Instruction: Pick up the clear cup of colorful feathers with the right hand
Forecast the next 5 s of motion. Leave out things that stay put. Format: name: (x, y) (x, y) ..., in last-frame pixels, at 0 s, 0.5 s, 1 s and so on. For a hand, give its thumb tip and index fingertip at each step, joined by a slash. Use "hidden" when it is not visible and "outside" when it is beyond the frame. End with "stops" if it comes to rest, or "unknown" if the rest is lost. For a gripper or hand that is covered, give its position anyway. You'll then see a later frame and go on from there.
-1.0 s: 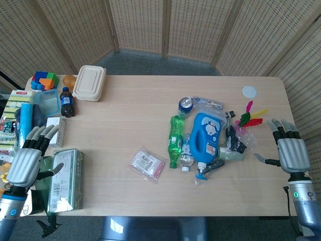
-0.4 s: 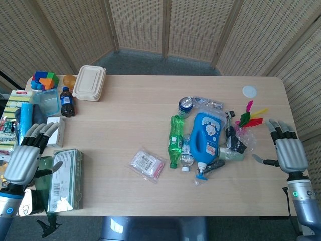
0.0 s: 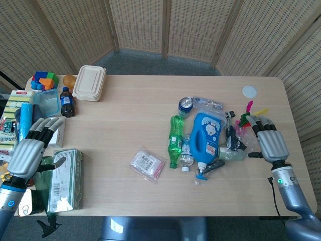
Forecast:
clear cup of colorful feathers: (248, 120) (248, 120) (248, 120) (248, 120) (247, 120) (248, 119) (243, 116) (239, 115) (244, 119) (249, 117) (247, 112)
black item in clear plastic bag: (238, 140) (238, 140) (238, 140) (238, 140) (238, 140) (238, 140) (237, 140) (236, 141) (239, 146) (244, 148) (243, 145)
left robot hand: (65, 158)/(64, 118) (64, 158)/(64, 118) (64, 158)/(63, 118) (64, 158)/(64, 118) (64, 160)/(63, 119) (61, 161)/(60, 120) (57, 162)/(55, 121) (53, 163)/(49, 122) (53, 163)/(50, 122) (55, 162)/(52, 122) (58, 163)/(55, 122)
right robot hand: (238, 153)/(246, 116) (236, 146)/(248, 116) (240, 138)/(254, 111) (251, 126)/(270, 103) (248, 126)/(266, 106) (243, 127)/(261, 108) (232, 126)/(250, 104) (226, 122)/(240, 101) (235, 120)/(241, 109) (236, 118)/(241, 109) (233, 113)/(238, 104)

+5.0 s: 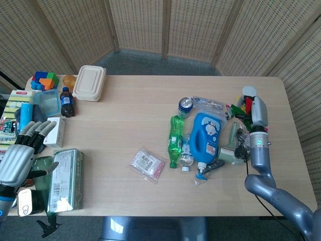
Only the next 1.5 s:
clear cup of colorful feathers: (247, 112) (245, 107) (238, 100) (232, 100)
black item in clear plastic bag: (243, 145) (240, 144) (236, 139) (244, 138)
right robot hand: (233, 113)/(238, 104) (231, 109)/(236, 98) (224, 103)/(228, 92) (219, 103)/(223, 91)

